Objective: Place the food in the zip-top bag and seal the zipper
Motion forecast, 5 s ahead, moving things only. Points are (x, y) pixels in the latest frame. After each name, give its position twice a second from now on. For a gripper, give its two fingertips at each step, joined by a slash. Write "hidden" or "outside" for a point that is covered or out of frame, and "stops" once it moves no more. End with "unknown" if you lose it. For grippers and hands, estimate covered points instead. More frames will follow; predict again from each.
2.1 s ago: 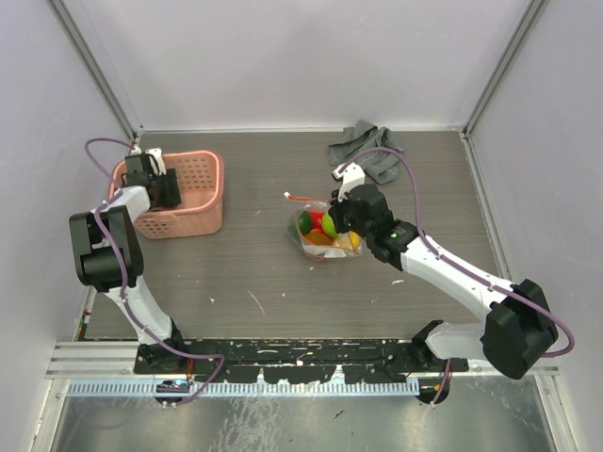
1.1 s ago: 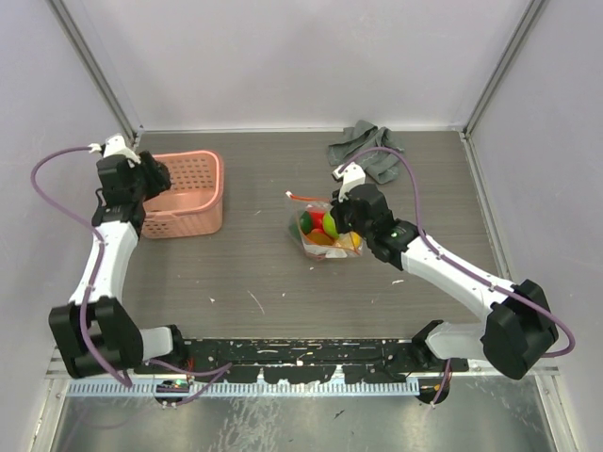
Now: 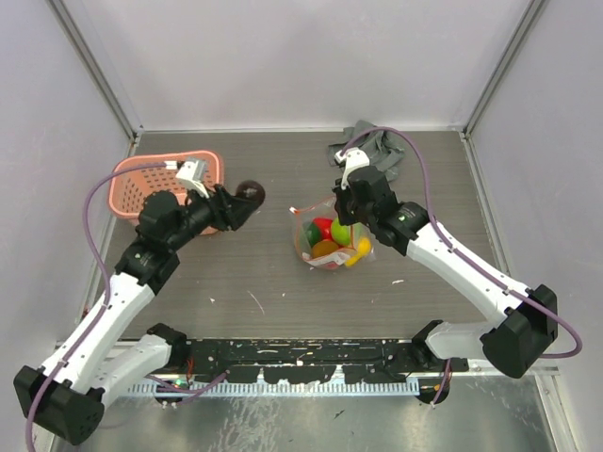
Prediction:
dark purple round fruit: (250, 194) (298, 222) (314, 233) stops
robot's left gripper: (241, 199)/(256, 202) (298, 229)/(310, 241) (308, 230)/(323, 240) (303, 225)/(325, 236) (282, 219)/(311, 231) (222, 212)/(258, 220) (166, 204)/(206, 204) (148, 202)/(185, 197) (143, 203)/(178, 198) (145, 220)/(177, 213) (149, 229)/(179, 222)

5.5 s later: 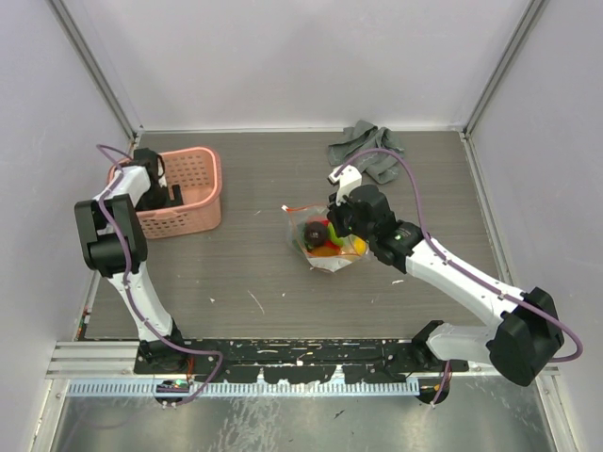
dark purple round fruit: hidden hidden hidden hidden (158, 180) (175, 175) (225, 198) (274, 220) (311, 230) (318, 243) (322, 254)
robot's left gripper: (153, 231)/(181, 224) (155, 224)/(181, 218) (158, 223)/(179, 218) (154, 210)/(175, 204) (151, 195)/(172, 187) (166, 179)/(186, 170) (220, 198)/(239, 197) (273, 224)/(290, 232) (305, 227)/(323, 238) (310, 237)/(330, 247) (302, 238)/(330, 251)

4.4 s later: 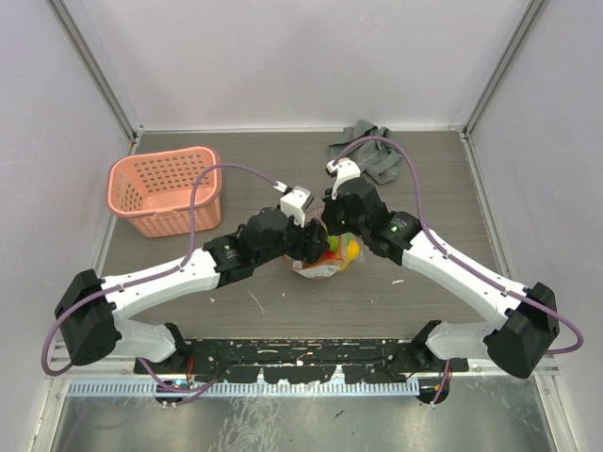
clear zip-top bag with orange zipper: (322, 243) (322, 245) (323, 244) (322, 244) (320, 245) (315, 247) (311, 249) (308, 250) stops
dark purple round fruit: hidden hidden (309, 243) (308, 243) (305, 242) (302, 243) (299, 242) (297, 241) (295, 242) stops
dark purple round fruit: (318, 240) (322, 253) (324, 255) (324, 255) (322, 255) (319, 255) (316, 253) (314, 251) (313, 250) (313, 248) (312, 243)
robot's left gripper: (308, 234)/(328, 244) (305, 238)/(332, 252) (275, 232)/(305, 244) (280, 243)/(301, 248) (294, 247)/(295, 247) (288, 243)/(289, 243) (283, 240)/(284, 240) (281, 240)/(282, 240) (278, 239)/(279, 239) (278, 239)/(278, 239) (269, 233)/(270, 234)
robot's right gripper: (323, 217)/(323, 217) (322, 217)/(323, 217) (322, 217)/(323, 217) (321, 219)/(321, 219) (321, 219)/(321, 218) (321, 225)/(333, 220) (328, 246)/(347, 231) (322, 269)/(336, 252) (327, 271)/(341, 252) (326, 270)/(333, 262) (327, 250)/(327, 249)

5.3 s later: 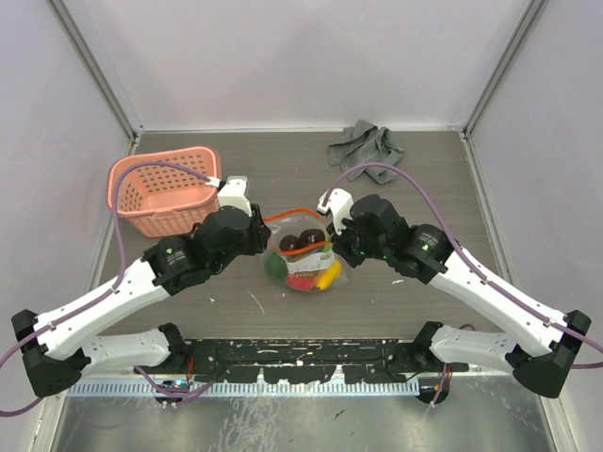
clear zip-top bag with orange zipper: (304, 251) (304, 251) (307, 252) (315, 254) (318, 254) (314, 251) (312, 250) (309, 254) (303, 258) stops
dark purple round fruit: (291, 246) (295, 248) (298, 248) (306, 250) (308, 248) (302, 239) (299, 236) (295, 240) (288, 243) hidden hidden
dark purple round fruit: (312, 240) (319, 243) (323, 242) (328, 243) (328, 241) (322, 232) (318, 230) (313, 236) (308, 242) hidden hidden
robot's left gripper: (259, 229)/(269, 229) (240, 228)/(259, 231) (255, 231)/(268, 236) (265, 237)/(273, 242) (275, 238)/(281, 242) (280, 234)/(281, 234) (264, 232)/(264, 232) (261, 236)/(262, 236) (260, 239)/(261, 239) stops
robot's right gripper: (334, 248)/(335, 248) (339, 250)/(340, 249) (345, 248)/(345, 248) (351, 247)/(352, 247) (352, 250)/(352, 249) (359, 245)/(360, 245) (367, 234)/(367, 234) (364, 243)/(368, 240) (326, 245)/(339, 230) (274, 254)/(283, 230) (252, 246)/(255, 228)

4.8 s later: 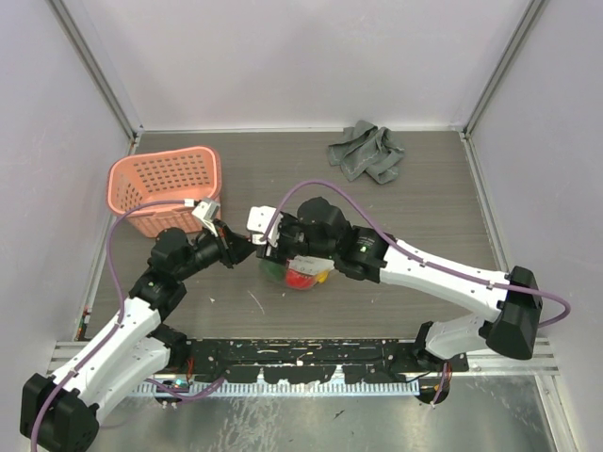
robot's left gripper: (259, 241)/(260, 242) (260, 242)/(260, 242) (259, 243)/(260, 243) (256, 240)/(263, 244) (262, 241)/(272, 252) (276, 244)/(283, 257) (284, 248)/(284, 249) (279, 246)/(280, 246) (276, 242)/(278, 246) (281, 241)/(287, 255) (290, 251)/(290, 252)
robot's right gripper: (255, 248)/(260, 226) (251, 246)/(253, 235) (258, 241)/(259, 237) (271, 241)/(272, 236) (275, 243)/(275, 239) (275, 246)/(275, 242) (276, 249)/(276, 244) (278, 244)/(278, 240) (282, 245)/(283, 241) (281, 248)/(282, 243) (282, 250)/(282, 246)

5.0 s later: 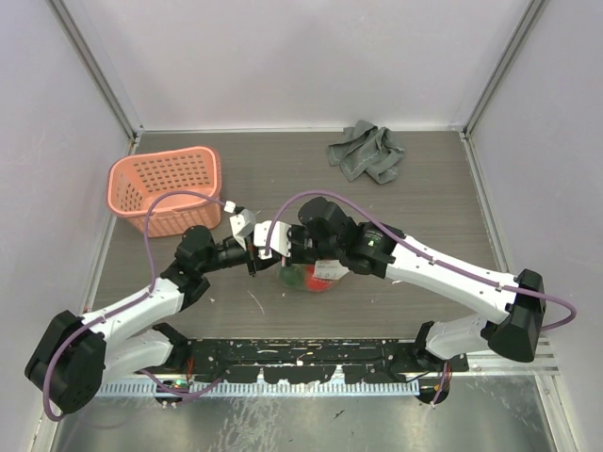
clear zip-top bag with orange zipper: (310, 262) (309, 261) (307, 260) (307, 259) (310, 259) (311, 260) (309, 259) (308, 256) (307, 252) (303, 249) (310, 237)
robot's left gripper: (290, 251)/(290, 252) (284, 246)/(284, 247) (281, 241)/(281, 242) (276, 237)/(276, 238) (274, 237)/(278, 242) (285, 234)/(293, 250) (293, 240)/(293, 241) (279, 229)/(279, 229) (268, 222)/(268, 223) (260, 215)/(261, 216) (274, 195)/(274, 196)
robot's right gripper: (281, 250)/(282, 246) (284, 248)/(285, 244) (298, 246)/(299, 242) (311, 246)/(312, 242) (321, 250)/(322, 246) (323, 250)/(324, 246) (322, 249)/(324, 245) (330, 246)/(332, 242) (346, 245)/(348, 241) (356, 246)/(358, 242) (367, 229)/(370, 226)

